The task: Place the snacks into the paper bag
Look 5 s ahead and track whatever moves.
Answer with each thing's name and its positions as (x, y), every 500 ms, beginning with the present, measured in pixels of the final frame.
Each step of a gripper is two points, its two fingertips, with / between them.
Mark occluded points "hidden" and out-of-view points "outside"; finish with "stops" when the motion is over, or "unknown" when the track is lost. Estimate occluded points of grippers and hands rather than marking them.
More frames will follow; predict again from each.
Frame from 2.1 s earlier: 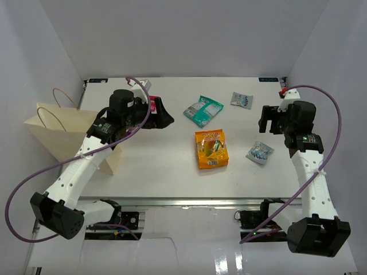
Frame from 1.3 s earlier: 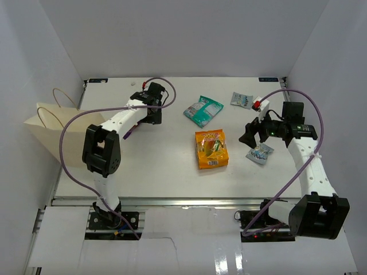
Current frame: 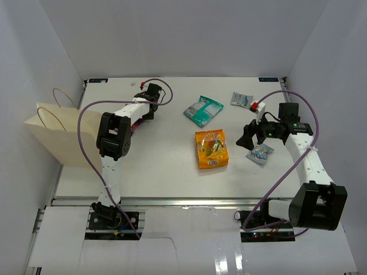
purple snack bag: (132, 124) (136, 123) (138, 115) (120, 86) (56, 66) hidden hidden hidden hidden hidden hidden
robot's left gripper: (134, 118)/(143, 119) (139, 119)/(139, 119) (146, 105)/(146, 105) (121, 76)/(121, 76) (58, 62)/(58, 62) (72, 77)/(72, 77) (71, 91)/(71, 91) (60, 97)/(74, 90) (60, 90)/(82, 79) (114, 96)/(131, 92) (120, 99)/(136, 95)
robot's right gripper: (236, 142)/(246, 131) (236, 142)/(246, 131) (236, 142)/(245, 131) (235, 141)/(244, 129) (234, 140)/(243, 128) (234, 140)/(243, 128) (234, 142)/(242, 130) (234, 143)/(242, 130) (223, 148)/(231, 136) (216, 145)/(229, 141) (216, 146)/(221, 146)

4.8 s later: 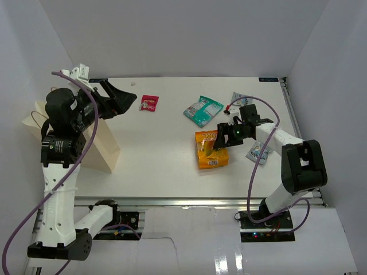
orange snack bag: (212, 149) (209, 147) (202, 147) (141, 111) (86, 98) (72, 104) (77, 135) (81, 144) hidden (82, 144) (82, 144)
robot's left gripper: (119, 100)/(135, 95) (117, 86)/(133, 82) (106, 53)/(122, 50) (92, 36)/(105, 30) (74, 32)/(84, 30) (77, 35)/(85, 32) (85, 41)/(93, 36) (94, 49)/(102, 45) (126, 66)/(137, 58) (186, 108)/(203, 102) (185, 122)/(198, 111)
robot's right gripper: (214, 147)/(225, 145) (215, 144)/(216, 143) (207, 142)/(207, 142) (157, 107)/(157, 107) (93, 95)/(93, 95) (79, 99)/(80, 99) (67, 108)/(75, 97) (70, 109)/(81, 91) (184, 115)/(192, 104) (231, 141)/(243, 135) (238, 143)/(251, 137)

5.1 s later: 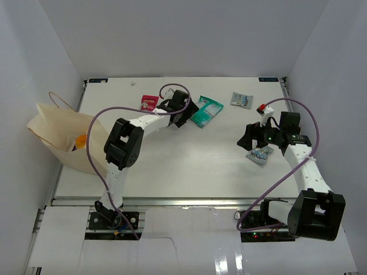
teal snack bag: (204, 111) (204, 111) (204, 111) (205, 111) (204, 111) (204, 110) (200, 116) (195, 118) (186, 105) (133, 92) (58, 80)
robot's left gripper: (185, 121)/(197, 110) (188, 121)/(196, 110) (191, 120)/(195, 113) (190, 116)/(191, 114) (188, 114)/(188, 114) (191, 106)/(191, 106) (188, 111)/(188, 111) (187, 111)/(187, 111) (182, 98)/(182, 98) (143, 72)/(143, 72) (55, 56)/(55, 56)
robot's right gripper: (238, 143)/(251, 137) (239, 142)/(253, 137) (240, 142)/(253, 136) (239, 142)/(252, 136) (239, 142)/(251, 136) (239, 142)/(251, 136) (233, 144)/(243, 137) (207, 143)/(216, 128) (209, 143)/(217, 126) (213, 139)/(221, 123) (213, 141)/(221, 125)

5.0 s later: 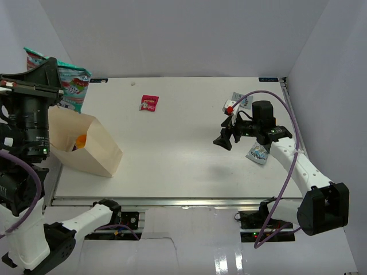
teal snack bag: (57, 80) (76, 88) (59, 110) (61, 124) hidden hidden hidden hidden hidden hidden hidden
small silver-blue snack packet: (260, 153) (260, 153) (260, 153) (260, 153) (260, 153) (260, 153) (260, 153) (259, 152) (254, 150) (244, 144) (227, 136)
robot's left gripper: (55, 56)/(55, 56) (73, 74)/(73, 74) (57, 93)/(57, 93) (60, 110)/(60, 110) (57, 116)/(61, 113) (70, 98)/(94, 86) (178, 106)/(198, 109) (176, 119)/(193, 118) (173, 120)/(189, 116) (185, 138)/(196, 131) (205, 140)/(214, 135)
robot's right gripper: (213, 141)/(221, 125) (216, 142)/(225, 126) (218, 142)/(227, 127) (218, 142)/(226, 127) (218, 142)/(227, 127) (222, 138)/(234, 127) (256, 145)/(273, 148) (255, 151)/(270, 157) (258, 149)/(260, 150) (246, 145)/(246, 145) (224, 133)/(225, 133)

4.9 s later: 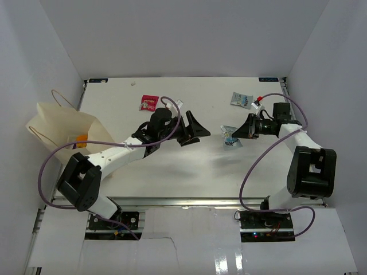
small silver-blue snack packet: (231, 136) (219, 136) (217, 135) (196, 123) (136, 83) (91, 96) hidden hidden hidden hidden (70, 143)
robot's left gripper: (199, 140)/(210, 134) (208, 139)/(215, 135) (213, 137)/(213, 137) (200, 126)/(200, 126) (137, 81)/(137, 81) (97, 100)/(97, 100) (73, 127)/(73, 127) (75, 130)/(75, 130) (77, 135)/(78, 134) (72, 138)/(83, 132) (115, 108)/(140, 103)
robot's right gripper: (232, 135)/(232, 135) (218, 133)/(219, 133) (216, 131)/(216, 131) (216, 130)/(219, 128) (227, 124)/(231, 120) (229, 123)/(234, 120) (229, 123)/(234, 120) (231, 125)/(235, 123) (232, 125)/(237, 122) (234, 125)/(239, 123) (247, 104)/(260, 105)

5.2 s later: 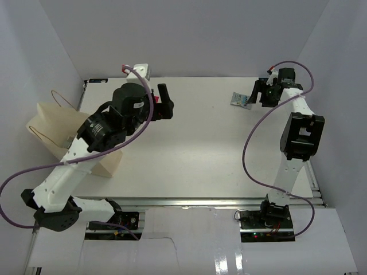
small silver-blue snack packet: (241, 100) (241, 100) (239, 99) (240, 98) (235, 106) (181, 113) (95, 120) hidden hidden hidden hidden
robot's left gripper: (148, 104)/(172, 103) (172, 100)/(192, 99) (172, 100)/(191, 99) (173, 101)/(192, 99) (174, 100)/(193, 98) (171, 60)/(187, 62) (169, 57)/(178, 65) (171, 66)/(178, 74) (173, 68)/(179, 75) (179, 52)/(197, 53) (134, 80)/(150, 74)
robot's right gripper: (248, 103)/(262, 106) (240, 102)/(254, 102) (235, 100)/(250, 100) (239, 100)/(244, 101) (240, 111)/(241, 111) (177, 120)/(177, 119) (95, 120)/(95, 119) (72, 124)/(75, 119) (71, 125)/(81, 108) (146, 114)/(151, 101) (212, 130)/(219, 123)

